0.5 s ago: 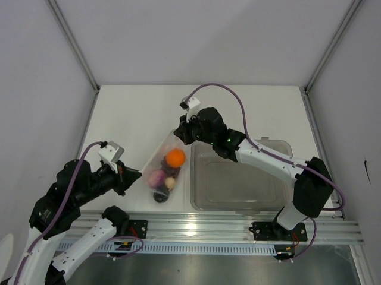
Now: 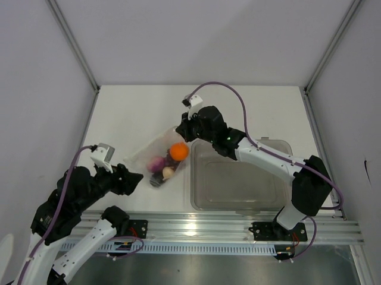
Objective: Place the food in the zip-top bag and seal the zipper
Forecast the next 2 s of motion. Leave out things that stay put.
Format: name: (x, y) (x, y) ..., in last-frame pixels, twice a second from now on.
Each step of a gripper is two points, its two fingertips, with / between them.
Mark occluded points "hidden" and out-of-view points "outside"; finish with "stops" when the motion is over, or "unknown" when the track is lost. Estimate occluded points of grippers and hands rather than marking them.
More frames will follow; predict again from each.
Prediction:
clear zip-top bag: (159, 158) (154, 147) (149, 134) stops
orange fruit: (179, 151) (172, 140) (168, 129) (164, 127) (161, 126)
purple onion: (156, 164) (153, 157) (147, 147) (144, 143) (142, 138)
beige garlic bulb: (168, 173) (165, 163) (155, 152) (150, 146) (147, 143)
dark red grape bunch: (172, 162) (169, 154) (167, 150) (164, 146) (161, 144)
small dark fruit: (157, 179) (156, 172) (147, 162) (143, 156) (141, 152)
robot's left gripper: (128, 169)/(142, 174) (116, 163)/(136, 169) (126, 164)/(145, 172) (129, 161)/(148, 166) (138, 161)/(155, 164)
robot's right gripper: (177, 130)/(177, 130) (165, 117)/(165, 117) (164, 110)/(167, 109) (166, 108)/(183, 104) (202, 137)/(223, 133)

